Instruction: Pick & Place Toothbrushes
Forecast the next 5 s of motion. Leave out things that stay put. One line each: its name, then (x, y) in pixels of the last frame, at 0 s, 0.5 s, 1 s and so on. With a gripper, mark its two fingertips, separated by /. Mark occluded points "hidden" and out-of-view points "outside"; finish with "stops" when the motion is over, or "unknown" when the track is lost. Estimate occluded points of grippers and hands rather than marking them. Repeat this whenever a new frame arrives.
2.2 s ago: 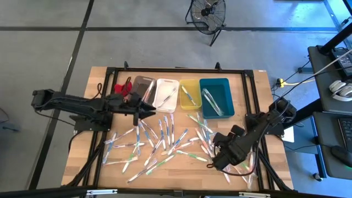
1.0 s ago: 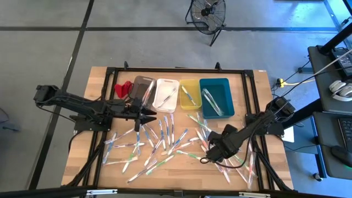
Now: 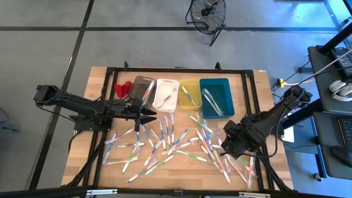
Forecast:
purple toothbrush: (224, 155) (224, 155) (224, 155) (224, 155) (224, 155) (224, 155) (224, 155) (227, 155) (232, 155) (232, 155) (230, 149)
robot's right gripper: (228, 137)/(233, 131) (225, 139)/(230, 134) (217, 143)/(220, 138) (218, 142)/(221, 139) (219, 142)/(222, 139) (218, 142)/(223, 138) (218, 141)/(222, 138) (219, 142)/(221, 140) (220, 141)/(220, 141) (220, 141)/(220, 141) (220, 134)/(220, 134)

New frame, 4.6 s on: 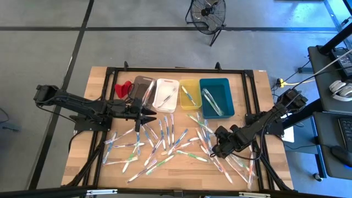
purple toothbrush: (232, 155) (230, 148) (226, 132) (217, 121) (202, 117) (187, 113) (187, 113) (186, 112) (183, 110) (179, 108) (177, 106)
robot's left gripper: (157, 114)/(157, 119) (157, 109)/(158, 113) (158, 106)/(158, 111) (158, 105)/(158, 111) (157, 101)/(157, 107) (165, 101)/(165, 108) (178, 104)/(178, 111) (179, 102)/(179, 111) (183, 102)/(183, 111) (183, 103)/(183, 110) (183, 104)/(183, 105)
robot's right gripper: (221, 141)/(221, 141) (219, 133)/(219, 133) (218, 120)/(218, 120) (213, 106)/(213, 106) (188, 104)/(188, 104) (177, 106)/(177, 106) (177, 105)/(177, 105) (176, 106)/(176, 106) (175, 105)/(175, 105) stops

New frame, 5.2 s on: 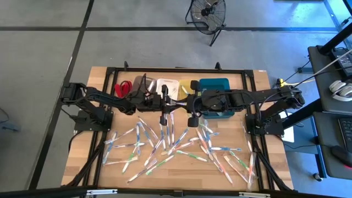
purple toothbrush: (176, 105) (171, 99) (163, 93) (160, 91) (162, 93) (163, 97) (162, 99) stops
robot's left gripper: (183, 104)/(183, 105) (180, 101)/(181, 102) (167, 89)/(167, 90) (164, 88)/(164, 89) (165, 90)/(166, 90) (165, 93)/(166, 93) (166, 92)/(167, 93) (168, 90)/(170, 93) (175, 82)/(178, 87) (170, 87)/(172, 92) (160, 94)/(162, 101)
robot's right gripper: (176, 104)/(176, 102) (189, 108)/(190, 100) (203, 116)/(203, 111) (202, 119)/(202, 116) (202, 118)/(203, 117) (202, 119)/(202, 117) (202, 118)/(202, 117) (202, 119)/(202, 116) (206, 127)/(206, 121) (202, 127)/(202, 121) (196, 127)/(196, 122)

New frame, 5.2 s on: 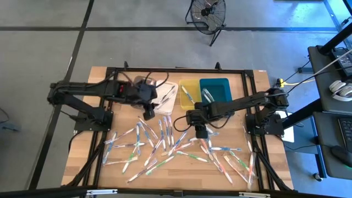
green toothbrush: (200, 123) (200, 123) (200, 123) (200, 123) (201, 122) (203, 119) (206, 116) (212, 113) (228, 107) (239, 102) (233, 103)
robot's left gripper: (157, 98)/(159, 105) (159, 102)/(160, 108) (161, 102)/(162, 109) (161, 105)/(162, 112) stops
robot's right gripper: (196, 127)/(195, 120) (194, 122)/(195, 116) (193, 122)/(194, 116) (192, 122)/(193, 116) (192, 122)/(193, 118) (192, 121)/(192, 120) (189, 122)/(189, 121) (203, 116)/(203, 115) (217, 105)/(217, 104) (233, 94)/(234, 93) (222, 97)/(223, 96)

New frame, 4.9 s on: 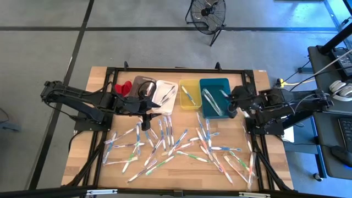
green toothbrush: (234, 103) (229, 101) (224, 99) (221, 99) (218, 100) stops
robot's right gripper: (225, 97)/(226, 96) (217, 94)/(218, 94) (216, 92)/(216, 92) (212, 93)/(213, 93) (211, 95)/(212, 94) (207, 94)/(211, 90) (206, 114)/(202, 109) (223, 135)/(216, 132) (233, 143)/(225, 139) (230, 142)/(224, 136) (223, 142)/(221, 136)

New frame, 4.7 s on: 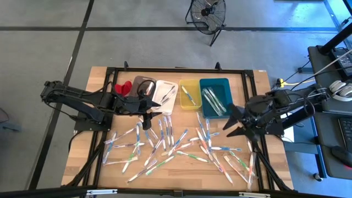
robot's left gripper: (161, 106)/(162, 113) (161, 105)/(162, 112) (161, 105)/(162, 112) (161, 106)/(163, 112) (163, 108)/(164, 115) (163, 109)/(164, 115) (164, 109)/(165, 115) (164, 109)/(165, 115) (164, 109)/(165, 115) (164, 111)/(165, 117) (170, 113)/(170, 120)
robot's right gripper: (226, 137)/(223, 130) (221, 146)/(220, 140) (219, 151)/(218, 147) (218, 155)/(217, 152) (220, 151)/(219, 145) (221, 151)/(220, 144) (220, 151)/(220, 145) (219, 153)/(218, 147) (218, 150)/(218, 148) (219, 146)/(219, 144) (214, 133)/(214, 131)

